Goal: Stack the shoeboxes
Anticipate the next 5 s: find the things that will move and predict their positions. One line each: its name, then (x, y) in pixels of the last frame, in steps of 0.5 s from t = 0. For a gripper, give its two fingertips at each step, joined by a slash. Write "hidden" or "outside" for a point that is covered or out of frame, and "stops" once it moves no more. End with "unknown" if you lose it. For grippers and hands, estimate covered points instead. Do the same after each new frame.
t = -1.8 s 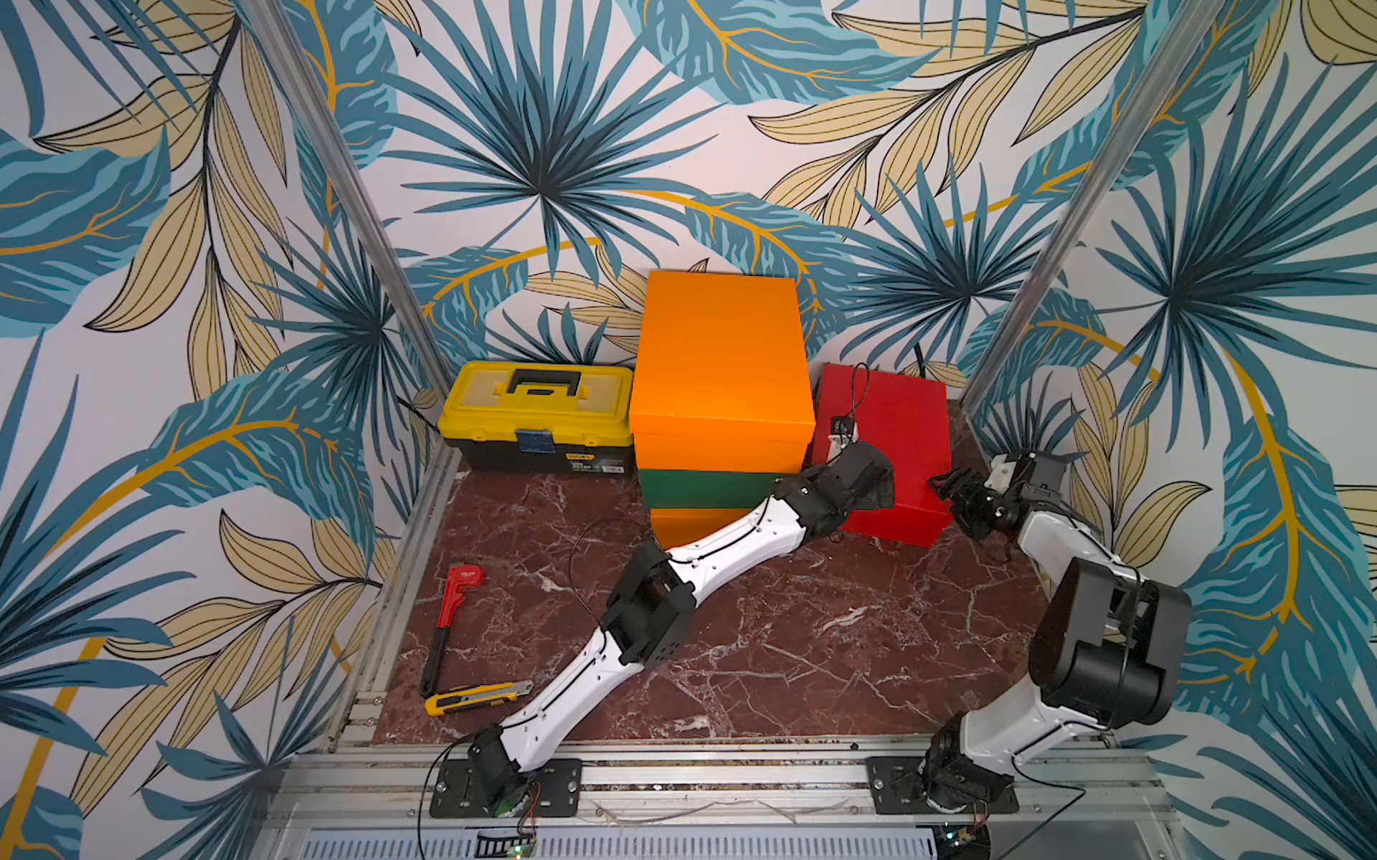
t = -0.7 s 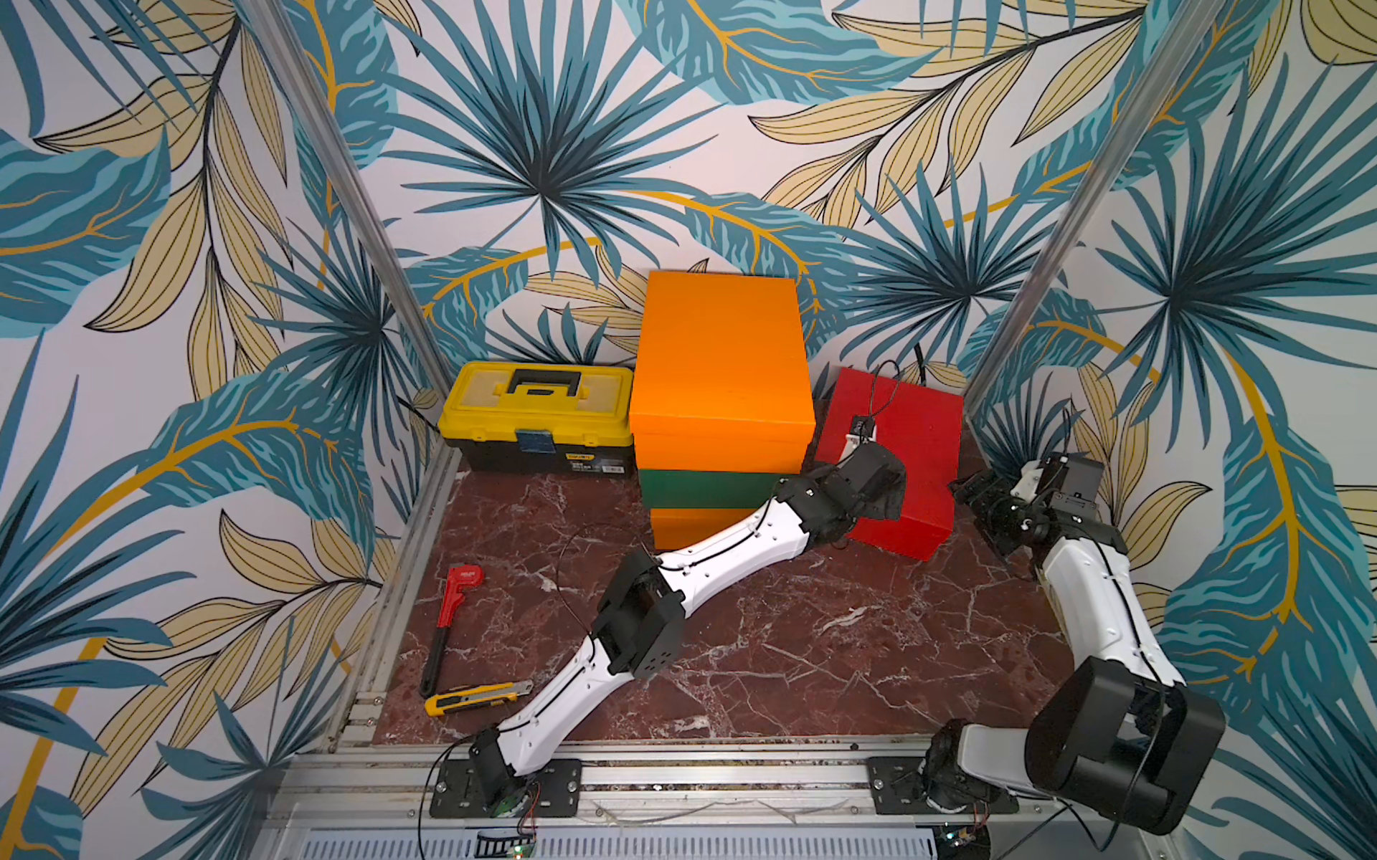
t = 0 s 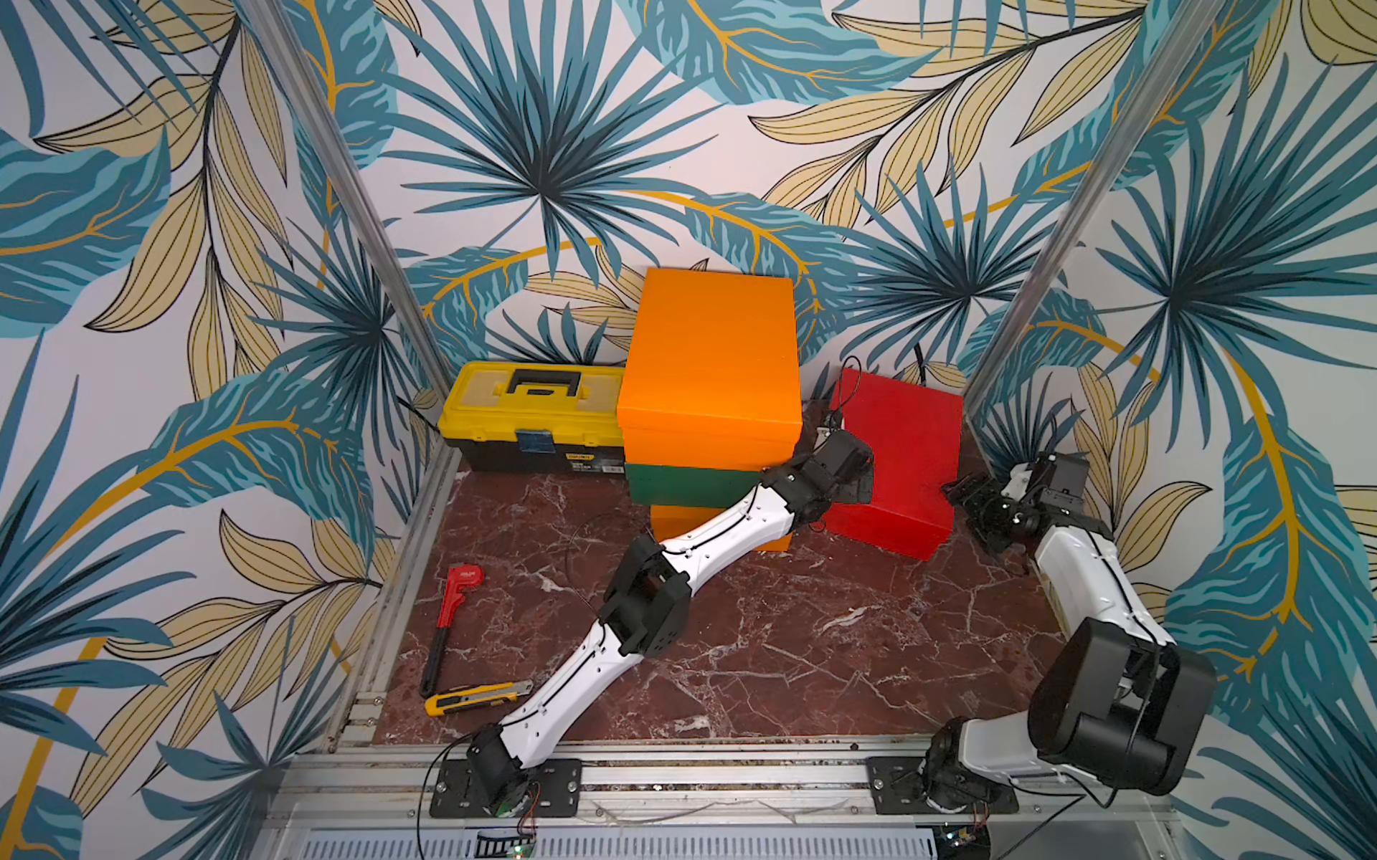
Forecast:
red shoebox: (891, 462) (895, 462) (899, 464) (905, 468) (910, 472) (916, 478) (920, 489) (917, 485) (919, 480) stops
robot's left gripper: (809, 467)/(861, 472) (821, 473)/(873, 476) (821, 489)/(873, 491) (819, 489)/(872, 491) (820, 482)/(871, 484) (825, 492)/(879, 497) (835, 498)/(890, 504) (832, 502)/(885, 509) (835, 500)/(887, 504) (831, 491)/(881, 492) (830, 486)/(881, 486)
robot's right gripper: (944, 489)/(968, 523) (943, 490)/(966, 525) (937, 509)/(961, 545) (939, 507)/(956, 534) (956, 506)/(966, 524) (945, 520)/(969, 556) (941, 531)/(974, 577) (946, 521)/(974, 567) (947, 529)/(967, 566) (966, 518)/(974, 539) (972, 513)/(980, 533)

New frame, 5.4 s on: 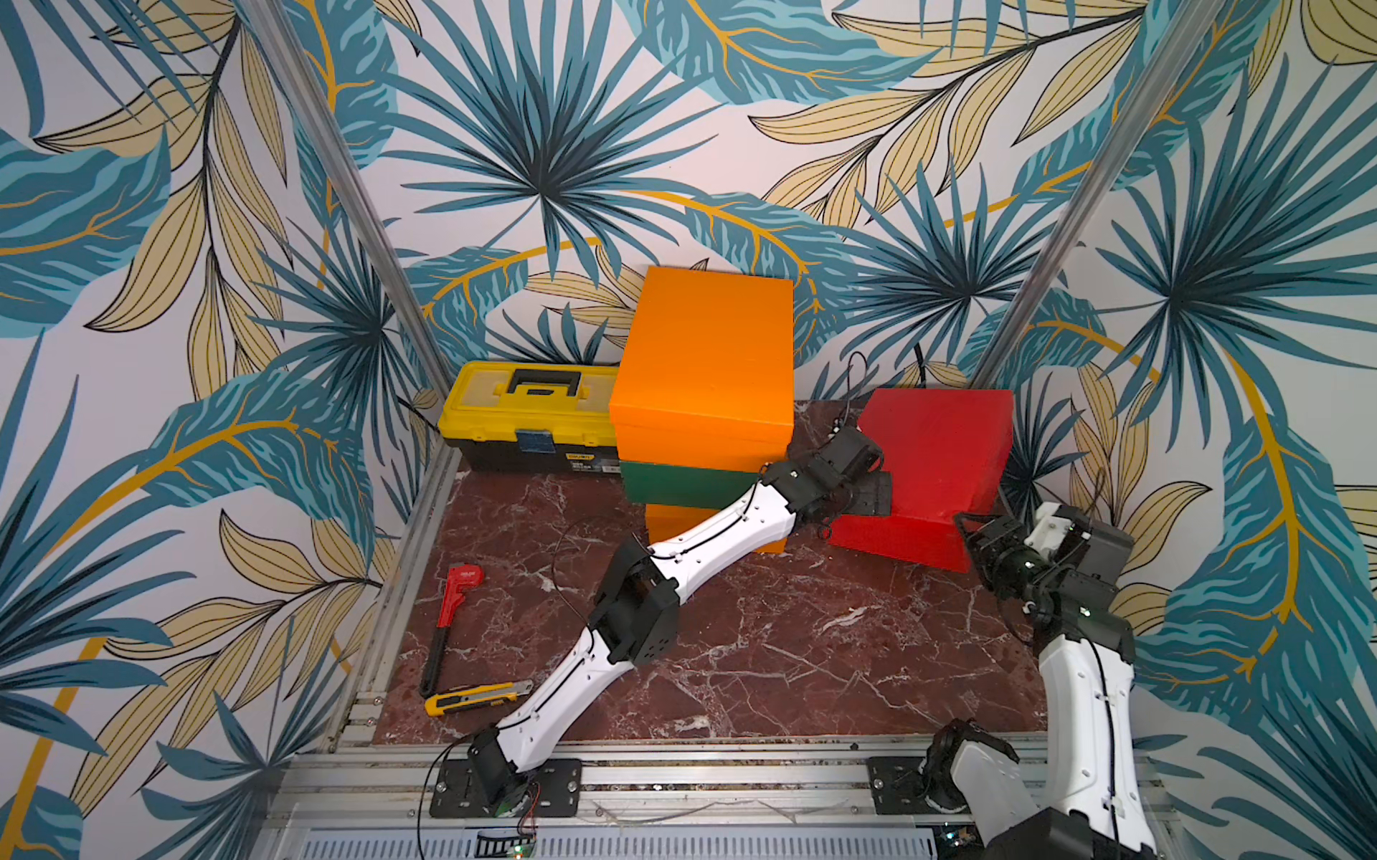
robot's left gripper: (839, 492)/(891, 495) (876, 525)/(932, 533) (881, 525)/(933, 529) (865, 509)/(917, 516) (827, 467)/(882, 481) (812, 475)/(865, 489) (828, 492)/(880, 501) (827, 513)/(879, 519) (826, 498)/(877, 501) (825, 502)/(873, 505) (832, 491)/(875, 491)
robot's right gripper: (958, 517)/(968, 542) (932, 541)/(951, 587) (938, 533)/(960, 579) (940, 531)/(962, 576) (939, 532)/(963, 576) (939, 531)/(963, 576) (937, 533)/(962, 580) (942, 537)/(967, 585) (935, 534)/(953, 580) (943, 537)/(953, 569) (962, 527)/(969, 550)

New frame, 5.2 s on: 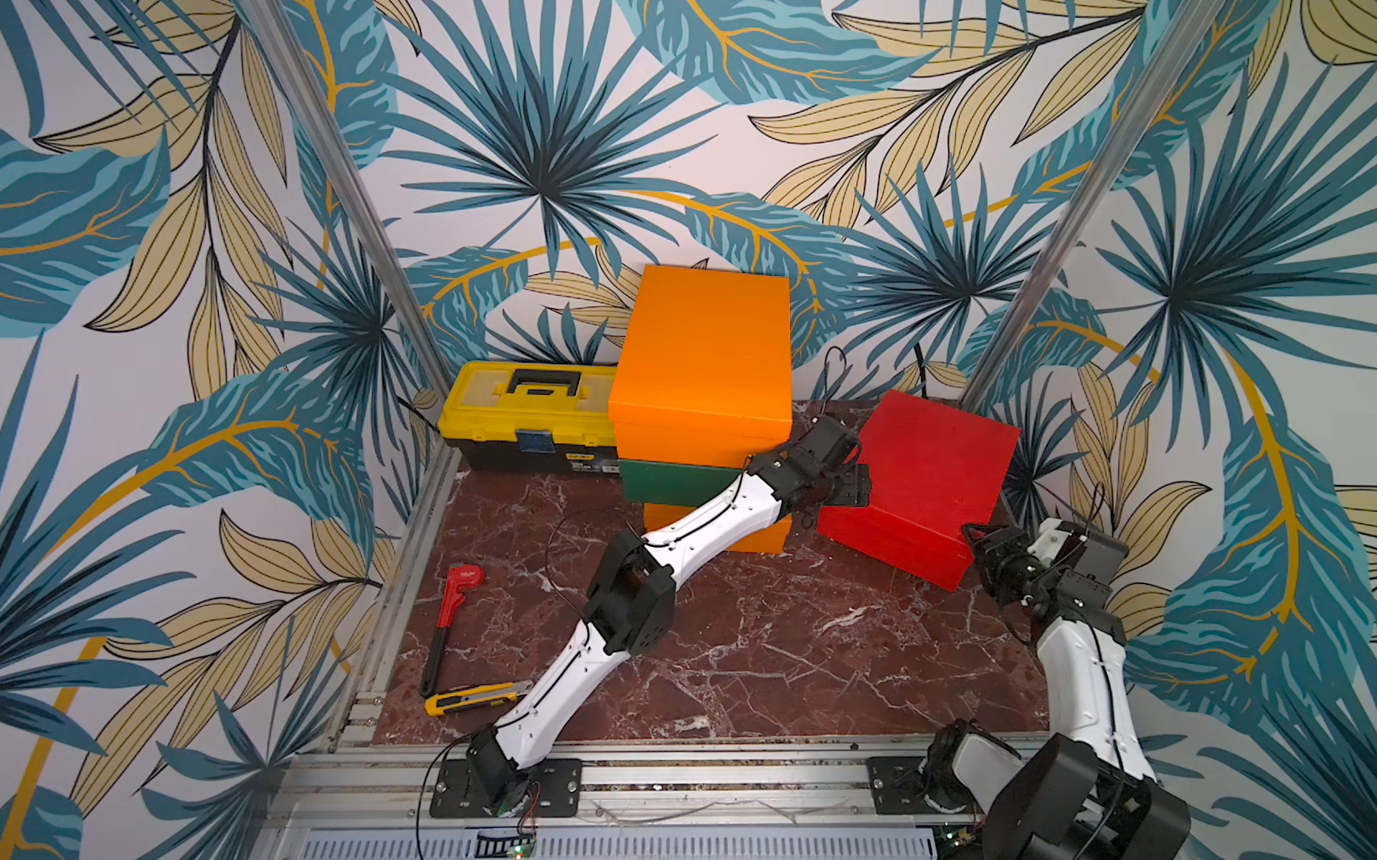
red shoebox: (919, 488) (913, 486) (919, 501) (923, 505) (914, 494) (919, 490) (919, 486) (916, 486) (910, 488) (917, 506) (917, 518)
robot's left gripper: (832, 489)/(873, 489) (829, 488)/(874, 490) (832, 507)/(883, 511) (834, 515)/(884, 519) (832, 507)/(873, 507) (837, 490)/(875, 490) (838, 470)/(877, 470) (835, 469)/(875, 468) (825, 482)/(870, 482) (838, 507)/(890, 512) (842, 516)/(894, 519)
robot's right gripper: (964, 526)/(970, 549) (963, 523)/(969, 544) (954, 541)/(965, 582) (950, 544)/(962, 590) (944, 536)/(954, 571) (955, 526)/(963, 558) (965, 511)/(972, 538) (970, 504)/(975, 528) (958, 518)/(965, 540) (949, 544)/(967, 590) (950, 547)/(971, 598)

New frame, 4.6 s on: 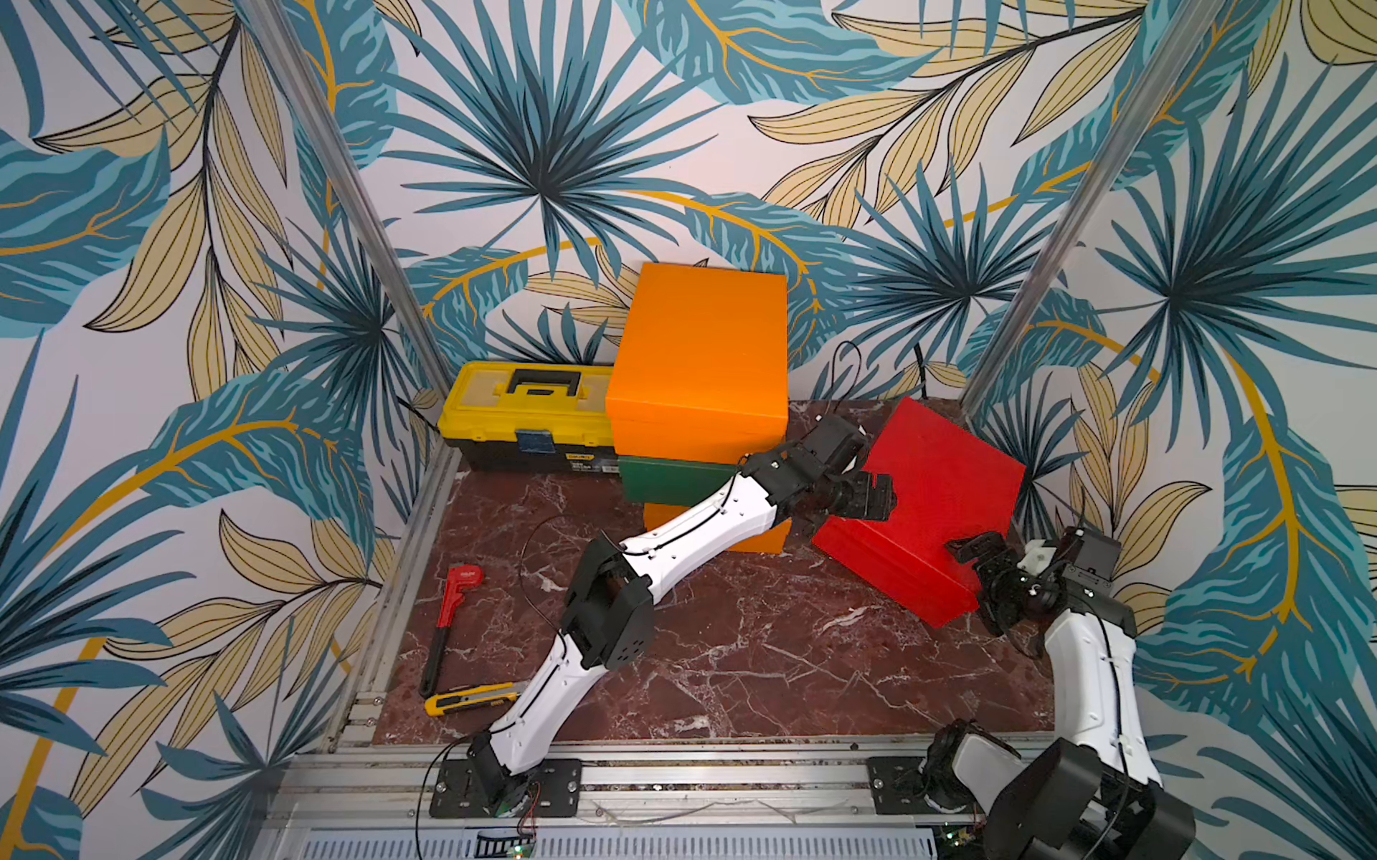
red shoebox: (919, 510) (917, 520) (914, 514) (910, 516) (910, 516) (895, 510) (906, 505) (914, 503) (934, 473) (957, 437) (978, 389)
robot's left gripper: (846, 501)/(899, 505) (837, 525)/(889, 528) (827, 523)/(879, 527) (816, 498)/(866, 497) (826, 507)/(874, 504) (826, 505)/(873, 501) (832, 490)/(879, 485) (837, 483)/(886, 479) (847, 456)/(900, 453) (852, 423)/(912, 423) (853, 387)/(920, 388)
robot's right gripper: (948, 545)/(968, 595) (949, 548)/(970, 600) (964, 528)/(988, 579) (961, 537)/(988, 588) (956, 516)/(979, 563) (936, 518)/(952, 556) (957, 512)/(964, 533) (968, 505)/(974, 525) (991, 481)/(996, 500) (1015, 455)/(1020, 473) (1044, 418)/(1046, 435)

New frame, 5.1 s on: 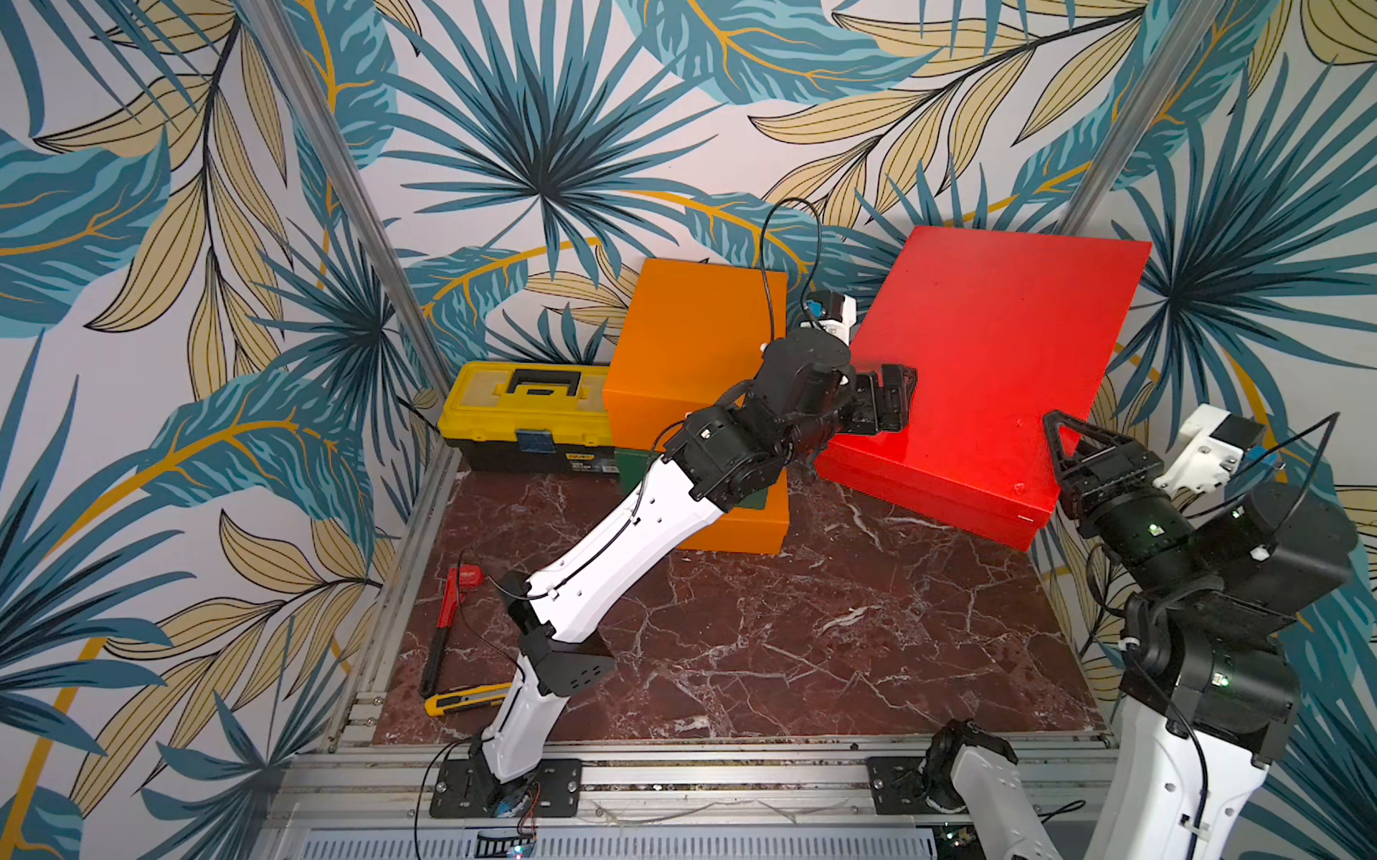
red shoebox: (981, 383) (927, 317) (830, 255) (746, 249) (726, 272) (717, 292) (695, 298) stops
robot's left gripper: (853, 382)/(921, 383) (805, 339)/(881, 338) (707, 300)/(782, 291) (648, 292)/(710, 275) (634, 290)/(691, 269) (628, 287)/(684, 263) (601, 284)/(654, 258) (598, 285)/(647, 259) stops
robot's right gripper: (1046, 413)/(1048, 430) (1006, 353)/(1008, 368) (900, 285)/(904, 299) (813, 266)/(820, 279) (795, 279)/(806, 297) (780, 291)/(802, 321) (761, 303)/(783, 334) (814, 257)/(844, 286) (805, 244)/(806, 245) (791, 253)/(792, 254) (799, 267)/(800, 268)

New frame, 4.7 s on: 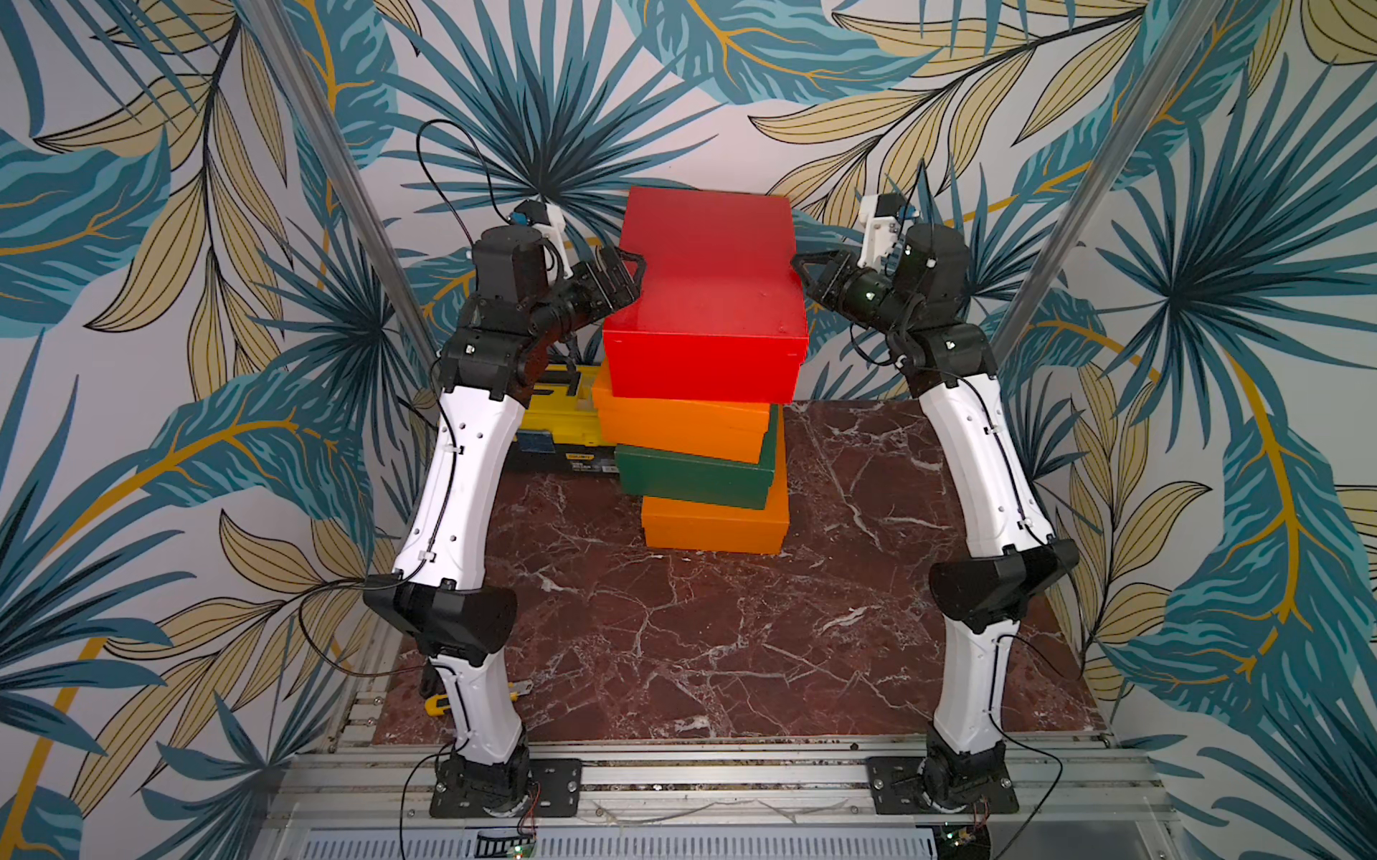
robot's left gripper: (592, 288)/(640, 262) (591, 291)/(636, 264) (577, 289)/(627, 262) (587, 222)/(618, 210) (617, 229)/(651, 218) (615, 229)/(647, 217) (562, 197)/(605, 186) (591, 279)/(630, 267) (592, 283)/(630, 271) (582, 275)/(624, 263) (535, 286)/(587, 273)
robot's right gripper: (795, 259)/(796, 260) (799, 267)/(800, 267) (809, 282)/(810, 283) (805, 310)/(805, 311) (792, 328)/(793, 329) (783, 331)/(784, 331) (806, 316)/(807, 317) (808, 256)/(809, 257) (783, 264)/(784, 264) (799, 277)/(800, 277) (845, 321)/(847, 321)

